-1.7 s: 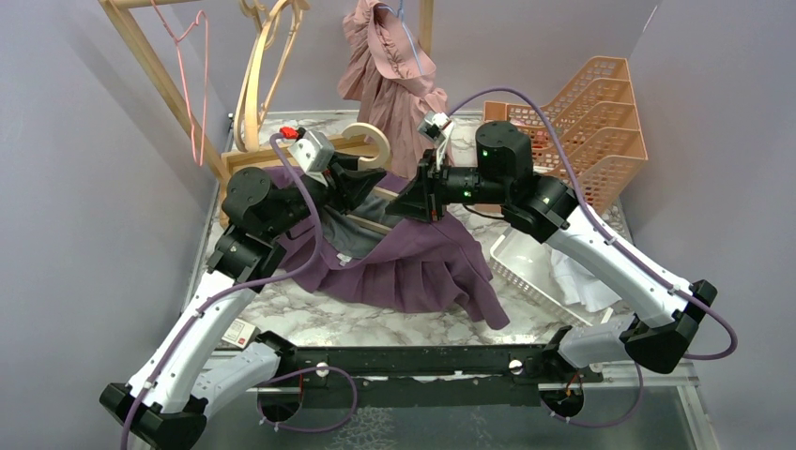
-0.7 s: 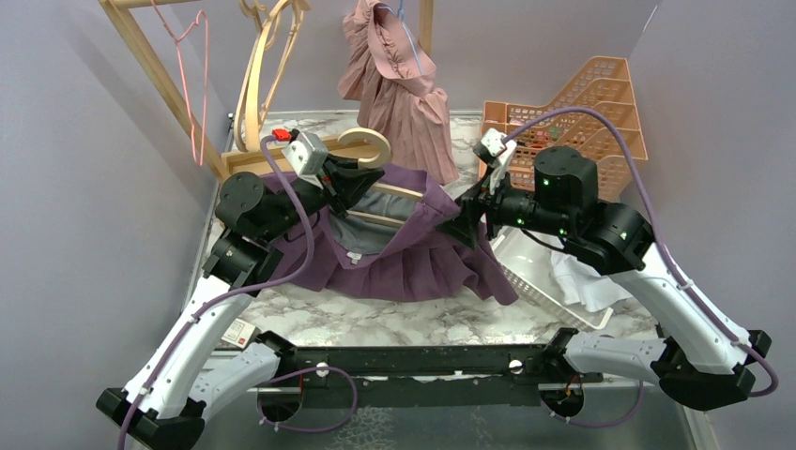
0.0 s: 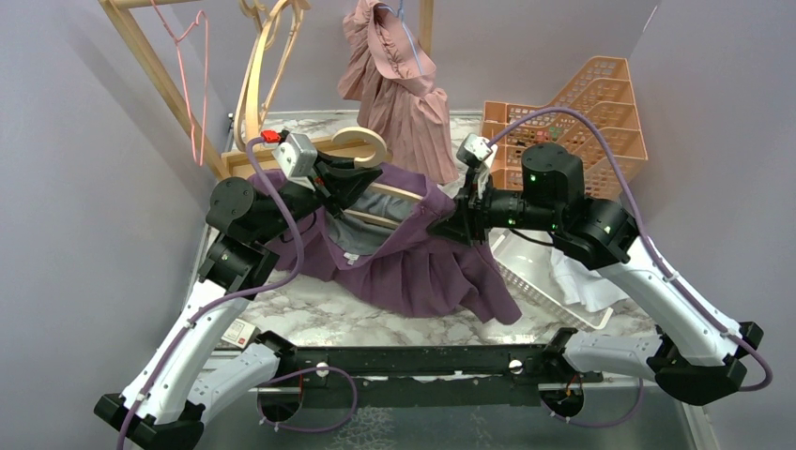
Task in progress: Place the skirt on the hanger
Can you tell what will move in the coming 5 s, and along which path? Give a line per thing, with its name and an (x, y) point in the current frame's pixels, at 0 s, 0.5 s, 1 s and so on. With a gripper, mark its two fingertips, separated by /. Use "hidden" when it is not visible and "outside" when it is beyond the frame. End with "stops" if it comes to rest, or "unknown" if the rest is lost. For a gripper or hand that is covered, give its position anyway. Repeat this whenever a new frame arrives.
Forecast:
purple pleated skirt: (391, 242) (391, 240) (403, 207) (394, 153) (375, 116) (371, 102) (375, 100) (377, 104) stops
wooden hanger: (356, 189) (359, 184) (377, 143) (377, 80) (364, 34) (357, 20) (359, 19) stops
white cloth: (590, 272) (590, 272) (590, 272) (590, 272) (596, 271) (601, 271) (599, 271) (594, 270) (591, 270) (593, 270) (570, 249)
robot's left gripper: (378, 161)/(380, 165) (375, 158)/(379, 163) (347, 126)/(366, 141) (244, 113)/(275, 120) (253, 147)/(280, 151) (260, 157)/(285, 160) (267, 162)/(292, 164) (289, 183)/(329, 186) (319, 194)/(356, 199) (336, 214)/(367, 217) (336, 218)/(366, 218)
robot's right gripper: (427, 229)/(431, 221) (431, 219)/(432, 217) (442, 195)/(444, 193) (425, 137)/(428, 136) (391, 96)/(394, 96) (374, 87)/(377, 87) (366, 84)/(379, 84) (400, 83)/(425, 73) (478, 160)/(512, 158) (538, 243)/(572, 257) (559, 248)/(559, 248)

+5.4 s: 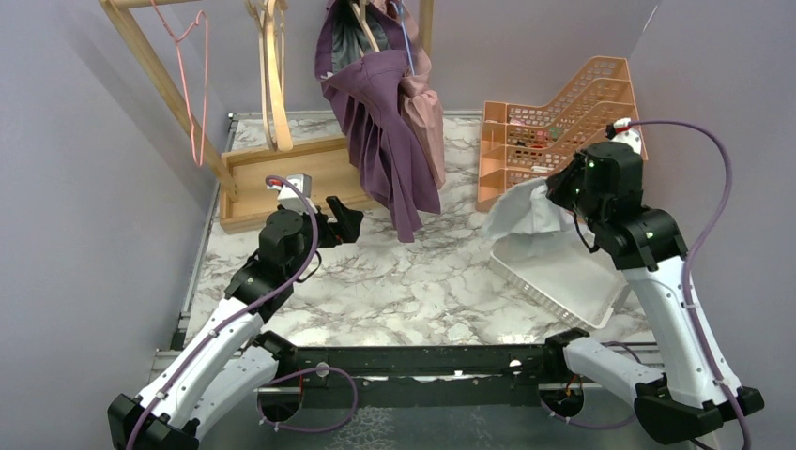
white cloth: (532, 214) (480, 214) (454, 223) (432, 230) (411, 237) (405, 236) (406, 235) (401, 227) (394, 232) (390, 293) (389, 297)
robot's left gripper: (329, 215)/(360, 212) (318, 212)/(350, 205) (350, 251)/(374, 238) (358, 268)/(370, 247) (363, 279)/(371, 254) (368, 271)/(369, 241) (366, 252)/(366, 252) (336, 194)/(336, 194) (310, 210)/(317, 207) (287, 237)/(314, 227) (325, 276)/(348, 267)
robot's right gripper: (551, 179)/(551, 179) (484, 172)/(484, 172) (422, 226)/(422, 226) (402, 207)/(402, 207) (401, 197)/(401, 197) (401, 194)/(401, 194) (406, 196)/(406, 196) (432, 172)/(432, 172) (428, 223)/(429, 223) (433, 268)/(448, 266) (439, 261)/(456, 264)

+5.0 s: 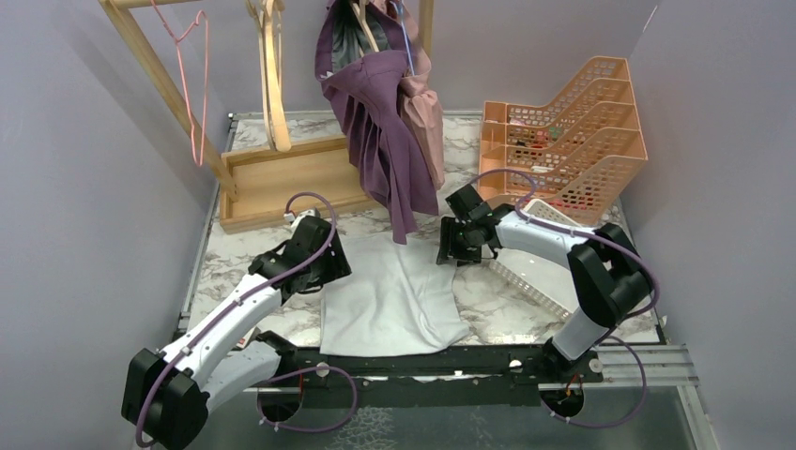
white cloth: (389, 297) (395, 290) (403, 282) stops
robot's left gripper: (325, 275)/(348, 267) (325, 276)/(330, 274) (319, 269)/(328, 265) (334, 278)/(341, 275) (334, 281)/(340, 279) (325, 280)/(325, 280) (307, 243)/(322, 237) (220, 178)/(253, 170) (155, 97)/(197, 84) (149, 94)/(182, 81) (196, 79)/(196, 79)
robot's right gripper: (439, 261)/(456, 264) (448, 247)/(448, 247) (449, 221)/(463, 222) (449, 267)/(459, 268) (447, 269)/(457, 270) (456, 266)/(467, 268) (455, 245)/(471, 247) (455, 240)/(471, 241) (452, 242)/(467, 243) stops

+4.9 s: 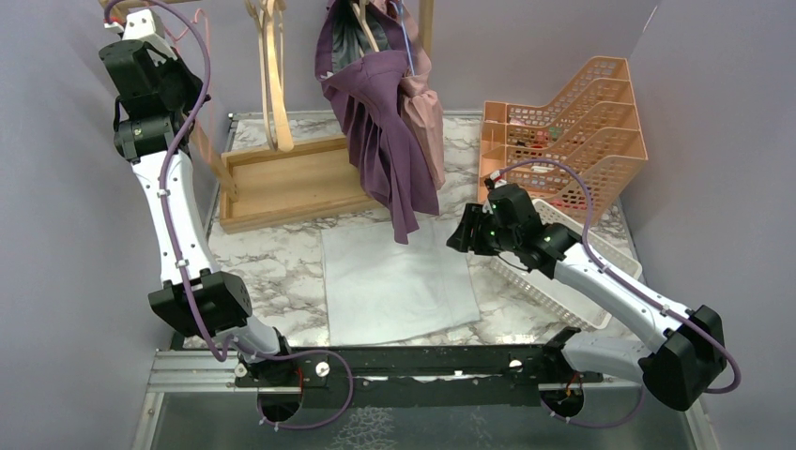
pink wire hanger: (190, 75) (187, 69) (192, 86) (258, 114) (343, 157) (384, 203) (393, 226) (396, 239) (392, 264) (392, 277) (416, 283)
wooden hanger: (272, 67) (272, 67) (272, 67) (287, 66) stops
robot's left gripper: (196, 80)/(196, 80) (187, 66)/(187, 66) (195, 103)/(195, 103) (259, 138)/(259, 138) (339, 170)/(339, 170) (380, 214)/(380, 214) (382, 235)/(382, 235) (378, 223)/(383, 239) (384, 207)/(390, 219) (385, 221)/(385, 221) (396, 239)/(396, 239)
robot's right gripper: (449, 242)/(463, 244) (448, 242)/(463, 244) (447, 232)/(461, 232) (457, 210)/(471, 206) (467, 196)/(478, 171) (434, 198)/(445, 168) (414, 224)/(417, 201) (416, 228)/(416, 228) (412, 250)/(412, 250) (410, 262)/(408, 241) (431, 249)/(431, 249)

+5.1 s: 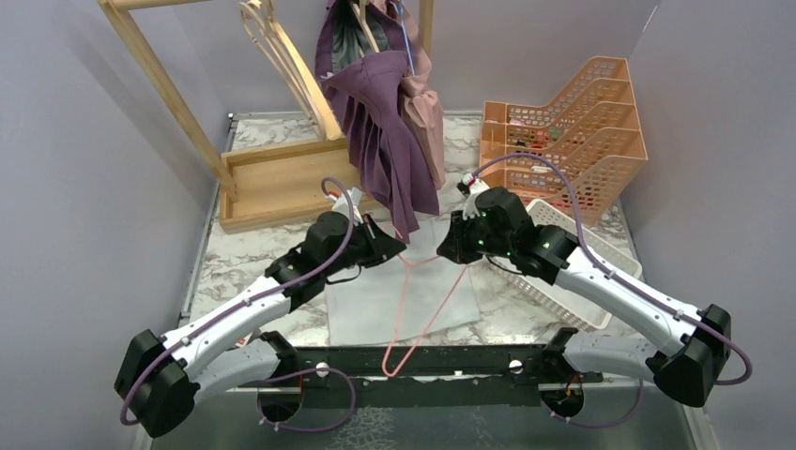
pink wire hanger: (420, 285) (438, 271) (454, 271) (456, 275) (460, 281) (458, 280) (452, 279) (447, 281) (447, 283) (448, 285) (441, 284)
robot's left gripper: (403, 243)/(403, 243) (411, 239)/(411, 239) (423, 244)/(423, 244) (422, 252)/(422, 252) (427, 254)/(427, 254) (425, 255)/(425, 255) (421, 255)/(421, 255) (414, 255)/(414, 255) (424, 256)/(424, 256) (421, 257)/(421, 257) (414, 257)/(414, 257)
robot's right gripper: (438, 250)/(439, 250) (457, 254)/(462, 254) (466, 255)/(466, 255) (461, 262)/(468, 262) (460, 266)/(469, 266) (461, 266)/(461, 266) (468, 253)/(468, 253) (462, 264)/(463, 264) (451, 282)/(461, 282) (440, 288)/(453, 288) (452, 283)/(452, 283)

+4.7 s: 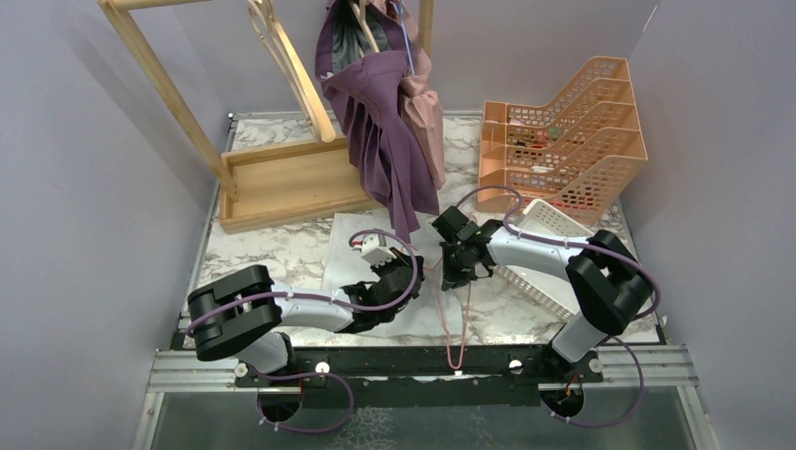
white cloth: (394, 275) (398, 277) (407, 284) (414, 288) (416, 288) (420, 289) (420, 293) (425, 294) (416, 296) stops
pink wire hanger: (449, 285) (434, 283) (416, 277) (403, 274) (402, 275) (401, 273) (397, 270) (409, 264) (415, 264) stops
robot's left gripper: (420, 258)/(420, 258) (410, 255)/(410, 255) (394, 248)/(394, 248) (384, 245)/(384, 245) (384, 246)/(384, 246) (384, 241)/(384, 241) (395, 233)/(395, 233) (406, 227)/(406, 227) (418, 239)/(418, 239) (388, 228)/(400, 252) (387, 264)/(394, 282)
robot's right gripper: (446, 287)/(447, 287) (453, 276)/(453, 276) (474, 299)/(474, 299) (459, 291)/(479, 291) (451, 271)/(472, 272) (452, 253)/(473, 255) (453, 228)/(474, 224) (430, 242)/(434, 213) (413, 254)/(413, 254) (427, 256)/(427, 256) (425, 248)/(425, 248)

